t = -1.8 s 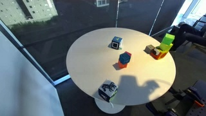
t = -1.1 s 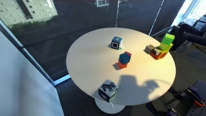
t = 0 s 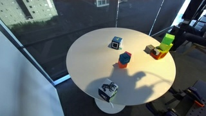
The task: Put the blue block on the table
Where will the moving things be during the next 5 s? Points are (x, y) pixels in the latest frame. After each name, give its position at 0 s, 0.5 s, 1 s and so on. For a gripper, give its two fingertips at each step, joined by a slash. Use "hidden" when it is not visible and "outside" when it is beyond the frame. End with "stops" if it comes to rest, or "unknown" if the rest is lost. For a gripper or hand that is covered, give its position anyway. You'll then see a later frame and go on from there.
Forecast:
gripper: (196, 20)/(184, 29) (174, 22)/(162, 30) (157, 34)/(145, 40) (150, 41)/(139, 48) (150, 41)/(139, 48) (149, 43)/(138, 49) (143, 47)/(132, 52) (138, 51)/(127, 56) (134, 52)/(123, 56) (132, 53)/(121, 57) (130, 54)/(119, 59)

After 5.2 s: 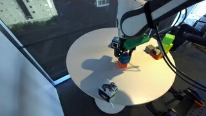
blue block: (125, 59) (125, 58) (124, 54) (122, 50) (119, 53) (117, 59) (116, 64) (118, 68) stops
gripper: (130, 55)/(120, 60) (128, 56)/(122, 59) (129, 51)/(122, 54) (126, 49)/(120, 51) (123, 52)/(116, 54) (119, 56)/(112, 58) (119, 62)/(113, 65) (121, 66)/(115, 69) (123, 66)/(116, 70) (127, 59)/(116, 64) (136, 54)/(125, 60)

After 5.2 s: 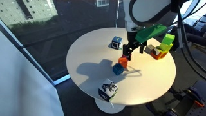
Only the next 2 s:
gripper: (141, 53)/(129, 59) (153, 50)/(141, 57) (164, 47)/(151, 54) (171, 42)/(159, 48) (177, 36)/(165, 42)

